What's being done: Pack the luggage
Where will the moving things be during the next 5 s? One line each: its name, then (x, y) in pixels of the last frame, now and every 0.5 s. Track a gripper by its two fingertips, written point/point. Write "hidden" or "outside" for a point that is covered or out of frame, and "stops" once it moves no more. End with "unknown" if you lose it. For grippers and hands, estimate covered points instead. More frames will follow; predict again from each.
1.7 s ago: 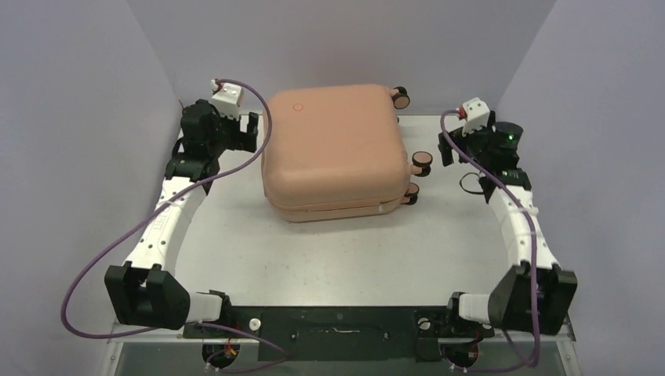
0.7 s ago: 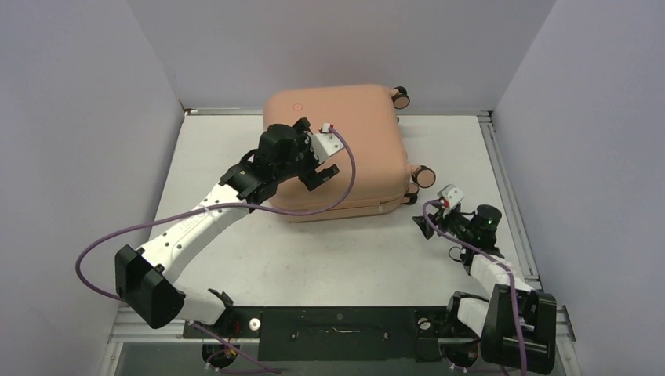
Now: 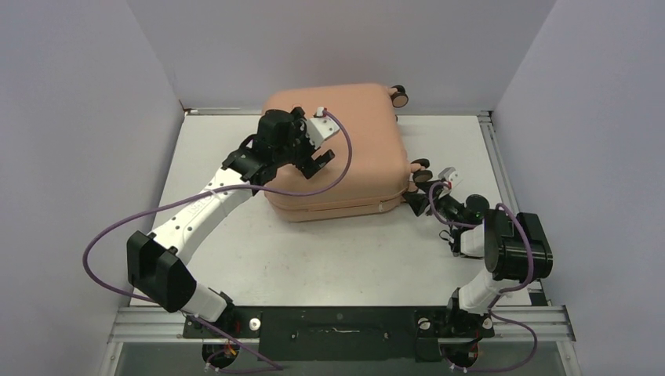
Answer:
robot's left gripper: (304, 133)/(322, 159) (302, 134)/(320, 159) (308, 146)/(324, 172) (309, 148)/(324, 174) (317, 155)/(329, 182) (340, 159)/(349, 190) (348, 163)/(356, 194) (358, 155)/(369, 183) (359, 151)/(372, 179) (358, 151)/(371, 180) (353, 151)/(365, 180)
robot's right gripper: (405, 191)/(415, 182) (404, 188)/(411, 179) (405, 184)/(411, 173) (403, 184)/(404, 183) (405, 185)/(405, 184) (406, 196)/(406, 196) (406, 197)/(406, 196) (398, 202)/(398, 202) (414, 183)/(420, 174) (414, 186)/(424, 173) (409, 170)/(414, 158)

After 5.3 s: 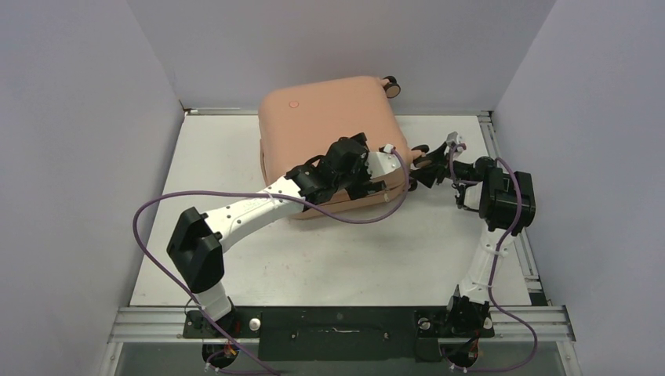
robot's left gripper: (352, 152)/(364, 181) (351, 152)/(364, 181) (349, 151)/(362, 180) (347, 150)/(360, 178) (346, 150)/(360, 178) (345, 150)/(358, 179) (337, 150)/(350, 179) (334, 151)/(346, 180) (314, 148)/(328, 177) (314, 151)/(328, 180) (327, 156)/(342, 185)
robot's right gripper: (408, 170)/(411, 160) (431, 167)/(436, 161) (418, 166)/(419, 157) (432, 159)/(429, 166) (446, 143)/(463, 150) (446, 158)/(467, 154) (408, 157)/(421, 148) (405, 162)/(406, 160) (395, 185)/(395, 181) (391, 188)/(391, 187) (393, 190)/(393, 190)

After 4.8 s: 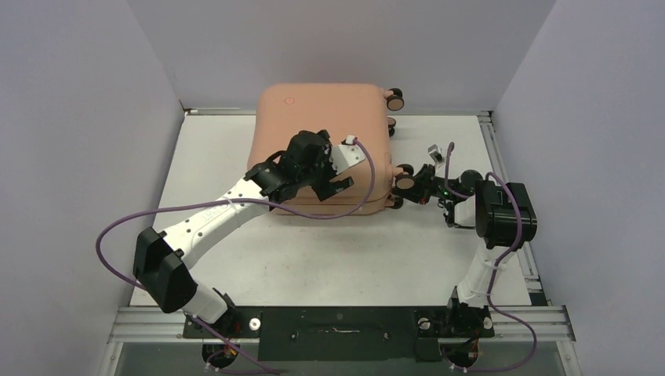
robot's left gripper: (319, 154)/(334, 182) (342, 156)/(357, 184) (360, 156)/(375, 184) (363, 157)/(378, 185) (370, 152)/(386, 178) (347, 151)/(362, 180) (318, 135)/(337, 163) (330, 144)/(345, 173) (337, 149)/(350, 179) (336, 150)/(349, 179) (342, 154)/(355, 183)
robot's right gripper: (392, 189)/(392, 189) (394, 190)/(394, 190) (395, 189)/(395, 189) (392, 198)/(392, 197) (390, 230)/(389, 225) (416, 229)/(418, 212) (461, 183)/(492, 173) (415, 208)/(431, 194) (397, 190)/(406, 179) (389, 190)/(393, 185) (388, 192)/(388, 191)

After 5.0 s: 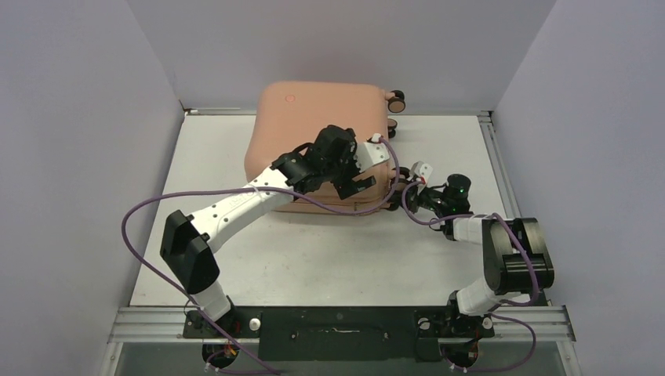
pink hard-shell suitcase: (320, 148) (322, 148) (322, 149) (322, 149) (322, 149) (322, 148) (323, 147) (322, 146) (318, 145) (310, 141) (305, 139)
robot's left gripper: (343, 154)/(356, 183) (364, 156)/(379, 184) (372, 153)/(386, 182) (390, 151)/(399, 180) (399, 164)/(401, 195) (402, 170)/(403, 183) (403, 159)/(405, 173) (401, 160)/(404, 174) (398, 155)/(401, 169) (389, 147)/(394, 162) (381, 143)/(387, 158)
robot's right gripper: (388, 192)/(388, 191) (389, 198)/(390, 197) (412, 173)/(412, 173) (419, 154)/(419, 154) (446, 167)/(457, 163) (433, 194)/(445, 185) (429, 211)/(438, 201) (407, 222)/(408, 210) (400, 202)/(400, 187) (401, 202)/(402, 197) (425, 179)/(442, 181)

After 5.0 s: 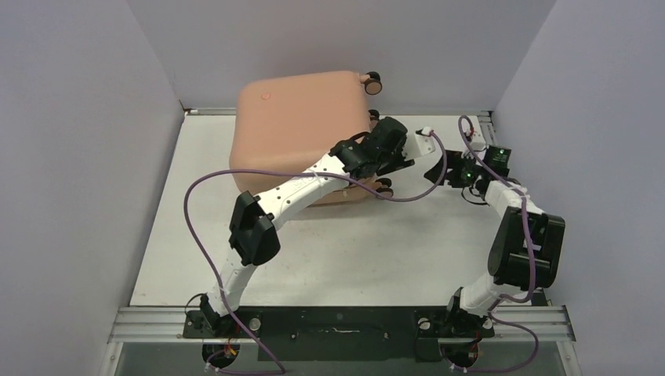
pink hard-shell suitcase: (304, 139) (297, 136) (294, 136) (291, 136) (287, 136) (286, 137) (283, 136) (284, 137) (289, 140) (303, 148) (311, 153)
robot's left gripper: (380, 142)/(386, 156) (371, 134)/(377, 148) (368, 136)/(375, 150) (367, 135)/(374, 149) (362, 135)/(368, 149) (361, 138)/(367, 152) (358, 135)/(365, 149) (361, 138)/(368, 152) (365, 143)/(372, 157) (388, 154)/(394, 168) (395, 159)/(401, 173)
robot's right gripper: (426, 175)/(442, 176) (396, 183)/(406, 170) (368, 190)/(375, 176) (361, 173)/(370, 159) (358, 170)/(359, 169) (357, 173)/(357, 173) (347, 182)/(348, 182) (339, 187)/(339, 186) (337, 190)/(337, 190) (352, 228)/(353, 200) (394, 264)/(378, 238)

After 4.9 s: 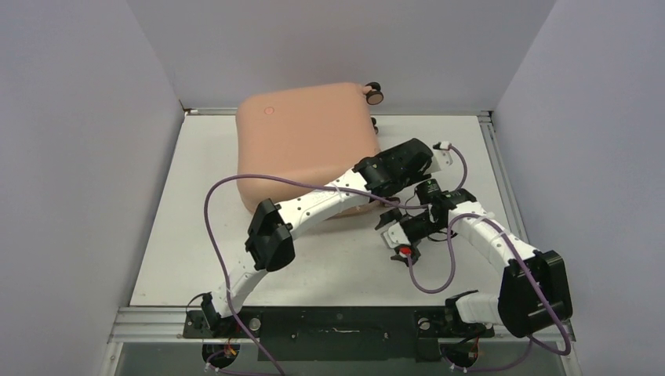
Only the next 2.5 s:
pink hard-shell suitcase: (310, 152) (317, 162) stops
robot's left gripper: (394, 157)/(401, 172) (400, 167)/(409, 191) (405, 111)/(427, 145) (217, 89)/(253, 108) (196, 190)/(228, 204) (215, 212)/(244, 227)
robot's right gripper: (389, 255)/(375, 229) (405, 280)/(389, 255) (405, 267)/(393, 239) (415, 222)/(419, 190) (449, 194)/(483, 180) (458, 202)/(496, 190)

